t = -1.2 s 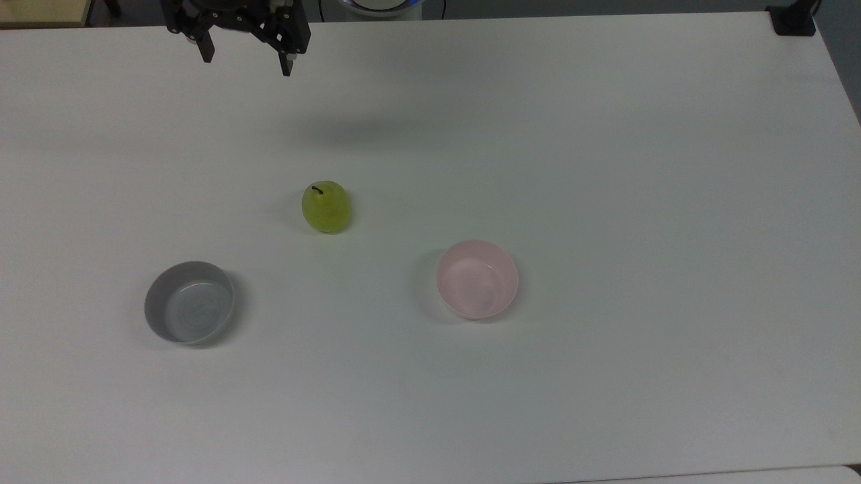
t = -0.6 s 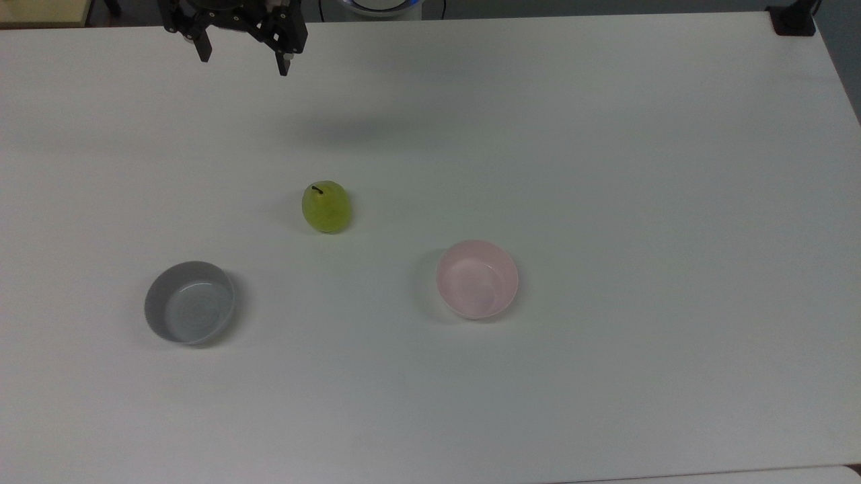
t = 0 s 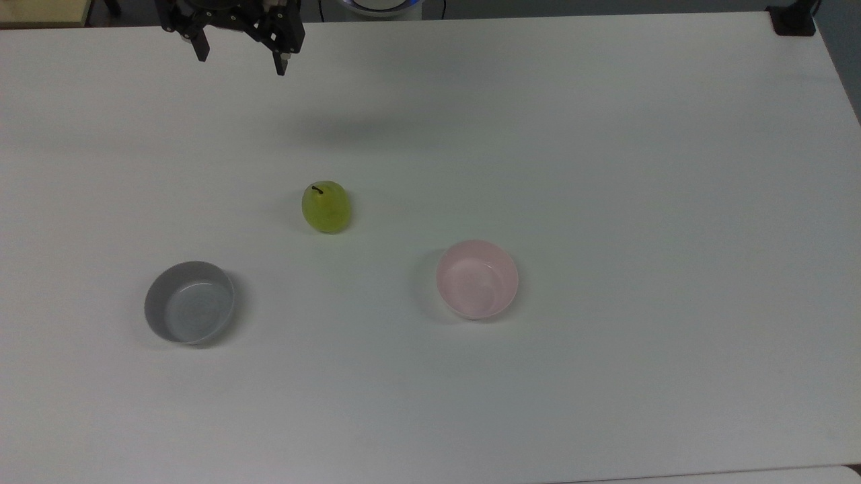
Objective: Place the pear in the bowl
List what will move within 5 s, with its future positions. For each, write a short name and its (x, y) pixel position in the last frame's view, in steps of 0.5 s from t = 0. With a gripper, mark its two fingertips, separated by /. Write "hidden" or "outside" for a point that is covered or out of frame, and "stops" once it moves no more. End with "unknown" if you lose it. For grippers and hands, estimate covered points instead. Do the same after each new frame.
green pear: (326, 207) (326, 207) (326, 207) (326, 207) (326, 207) (326, 207) (322, 197) (308, 154) (344, 154) (424, 200) (461, 232)
gripper: (209, 57)/(280, 70) (212, 62)/(282, 74) (250, 117)/(319, 121) (298, 178)/(359, 175) (299, 201)/(356, 195) (300, 207)/(352, 200) (298, 204)/(342, 198) (275, 138)/(328, 134) (304, 145)/(356, 138) (415, 211)/(466, 202) (430, 232)/(481, 225)

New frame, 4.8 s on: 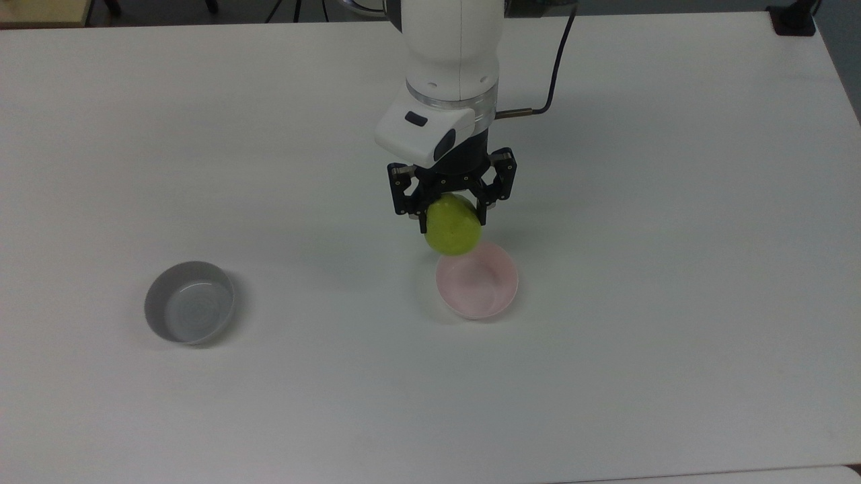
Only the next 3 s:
green pear: (453, 225) (473, 244) (472, 265) (470, 279) stops
gripper: (425, 226)/(477, 219) (447, 244)/(495, 236) (450, 271)/(495, 265) (441, 273)/(497, 266) (443, 270)/(505, 264) (364, 191)/(435, 196) (279, 113)/(351, 125)

